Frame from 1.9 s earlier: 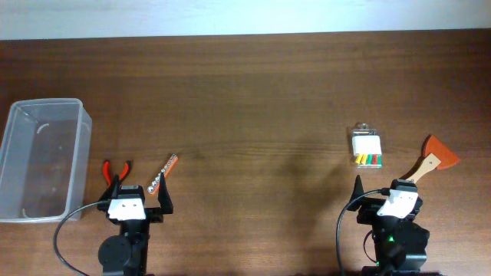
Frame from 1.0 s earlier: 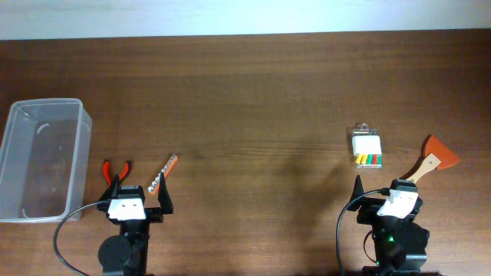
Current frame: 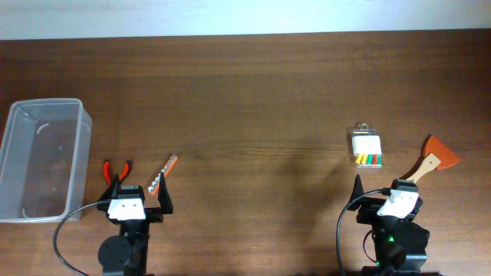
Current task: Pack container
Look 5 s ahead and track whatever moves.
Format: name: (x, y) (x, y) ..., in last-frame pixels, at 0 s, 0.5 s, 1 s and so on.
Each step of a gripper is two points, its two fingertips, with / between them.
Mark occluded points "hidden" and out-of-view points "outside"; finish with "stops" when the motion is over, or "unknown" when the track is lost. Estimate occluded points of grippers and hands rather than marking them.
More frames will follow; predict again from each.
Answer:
robot's left gripper: (118, 176)/(160, 175) (118, 179)/(160, 177) (107, 176)/(150, 170) (97, 165)/(141, 152) (51, 214)/(76, 173) (27, 250)/(39, 205) (23, 252)/(32, 211) (31, 246)/(39, 214) (34, 231)/(36, 226) (36, 223)/(36, 222) (36, 223)/(37, 222)
robot's right gripper: (358, 176)/(398, 181) (351, 171)/(390, 173) (346, 152)/(385, 153) (342, 148)/(380, 153) (350, 151)/(390, 157) (341, 154)/(381, 156) stops

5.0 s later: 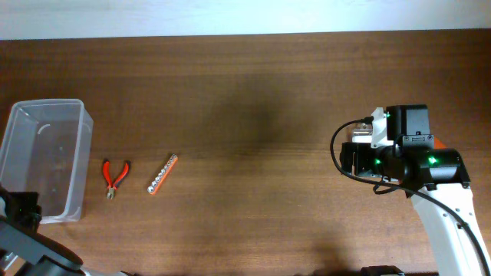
clear plastic container: (46, 161) (62, 147) (121, 95) (234, 125) (252, 146) (253, 146) (255, 152) (254, 155) stops
robot's left gripper: (36, 223)/(37, 222) (41, 201)/(42, 200) (80, 132)/(80, 132) (173, 128)/(174, 128) (192, 140)/(193, 140) (195, 141)/(195, 142) (196, 154)/(196, 154) (186, 162)/(198, 162) (184, 160)/(199, 160) (177, 138)/(196, 139) (83, 129)/(119, 118)
robot's right gripper: (341, 157)/(381, 158) (343, 157)/(383, 158) (346, 156)/(387, 157) (353, 152)/(396, 155) (365, 151)/(410, 157) (373, 150)/(418, 163) (374, 150)/(418, 163) (374, 152)/(418, 164) (374, 152)/(418, 164) (374, 152)/(418, 165) (386, 172)/(432, 193)

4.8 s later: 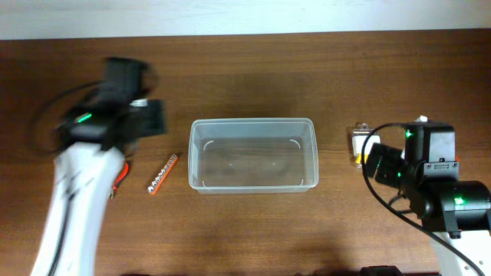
clear pack of colourful screwdrivers: (367, 146) (367, 146) (367, 146) (367, 146) (367, 146) (367, 146) (367, 146) (367, 145) (367, 144) (368, 141) (371, 135)
robot's left gripper: (121, 121)/(153, 116) (82, 134)/(117, 121) stops
robot's right gripper: (374, 157)/(419, 172) (400, 135)/(447, 155) (393, 128)/(432, 140) (366, 129)/(403, 130) (358, 138)/(393, 139) (349, 156)/(382, 158) (349, 156)/(382, 158) (354, 155)/(377, 157) (363, 153)/(368, 153) (365, 144)/(371, 144) (366, 143)/(373, 143)

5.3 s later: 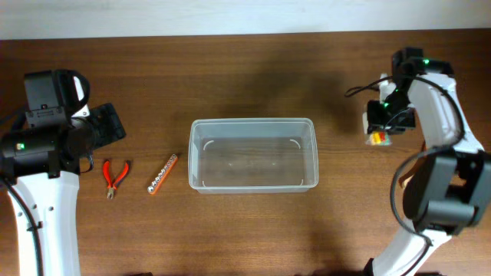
clear pack of colourful screwdrivers: (377, 123) (338, 120) (272, 147) (257, 154) (256, 163) stops
robot's right gripper: (372, 130)/(380, 131) (325, 118)/(333, 114) (272, 147)/(275, 139) (265, 160)/(267, 153) (262, 175)/(269, 155) (267, 168)/(283, 139) (378, 109)/(426, 116) (435, 141)/(468, 173) (412, 161)/(439, 190) (401, 164)/(428, 190) (398, 162)/(424, 187)

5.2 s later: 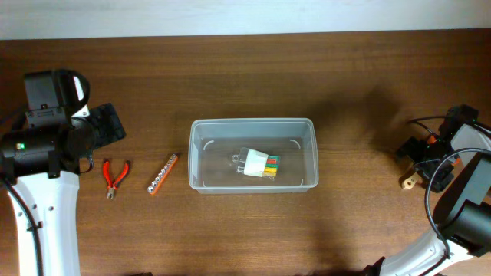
orange scraper with wooden handle: (432, 160) (431, 160) (429, 159) (428, 159) (424, 136) (334, 135) (262, 138) (264, 151) (270, 149) stops
robot's left gripper: (80, 134)/(115, 121) (80, 134)/(115, 121) (80, 134)/(115, 121) (80, 134)/(115, 121) (80, 134)/(115, 121) (80, 134)/(115, 121) (80, 134)/(115, 122) (80, 134)/(115, 122) (80, 135)/(115, 122) (87, 130)/(130, 128) (137, 153)/(169, 162)
robot's right gripper: (397, 161)/(424, 186) (405, 170)/(415, 179) (408, 173)/(412, 177) (409, 174)/(410, 175) (406, 157)/(408, 159) (313, 128)/(315, 126) (281, 155)/(282, 153) (279, 166)/(281, 157) (273, 170)/(285, 140) (347, 95)/(395, 87) (430, 118)/(476, 143)

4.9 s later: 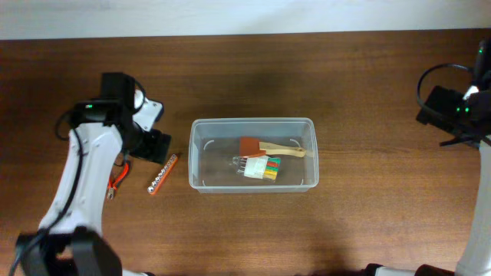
orange socket rail: (163, 174) (163, 174) (163, 174) (162, 174) (158, 172) (156, 157) hidden hidden (239, 165) (236, 173) (235, 181)
robot's left gripper: (132, 144)/(165, 153) (144, 169)/(173, 177) (145, 169)/(173, 177) (150, 170)/(165, 174) (157, 172)/(161, 173) (154, 156)/(158, 157) (211, 129)/(214, 133) (240, 151)/(242, 156) (237, 155)/(241, 168) (204, 110)/(227, 141) (77, 130)/(122, 134)
robot's right gripper: (430, 114)/(478, 137) (425, 119)/(469, 144) stops

